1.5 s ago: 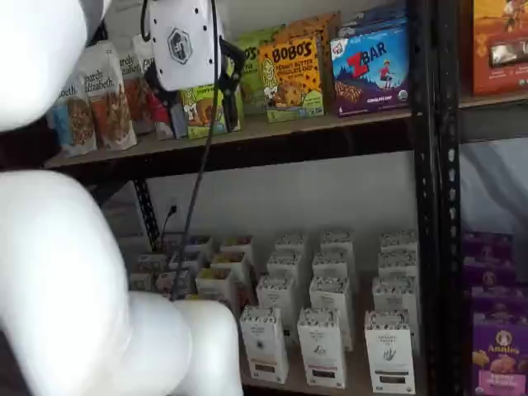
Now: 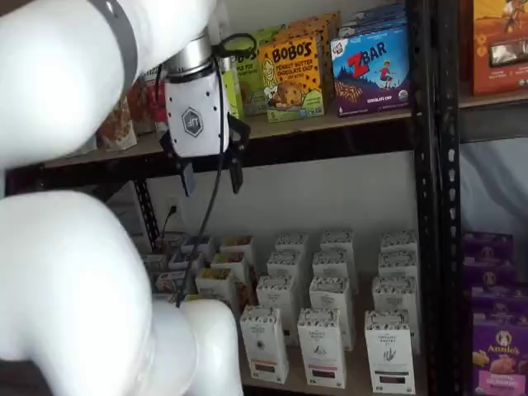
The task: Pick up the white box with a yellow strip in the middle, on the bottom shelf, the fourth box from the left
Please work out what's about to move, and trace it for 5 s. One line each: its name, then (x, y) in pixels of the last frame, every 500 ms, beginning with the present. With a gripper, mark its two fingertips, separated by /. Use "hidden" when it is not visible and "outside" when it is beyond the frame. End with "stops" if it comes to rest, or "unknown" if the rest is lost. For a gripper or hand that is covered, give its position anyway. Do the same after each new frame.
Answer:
gripper: (193, 186)/(236, 183) (193, 211)/(233, 207) (190, 236)/(227, 235) (187, 267)/(223, 267) (187, 285)/(220, 286) (192, 291)/(223, 293) (195, 300)/(226, 302) (199, 307)/(229, 310) (204, 309)/(233, 311) (208, 309)/(236, 312) (215, 304)/(242, 307)

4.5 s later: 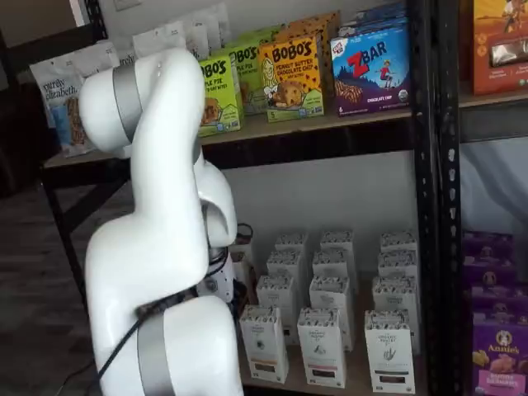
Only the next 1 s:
gripper: (208, 309)/(236, 312) (215, 304)/(242, 307) (226, 303)/(253, 304)

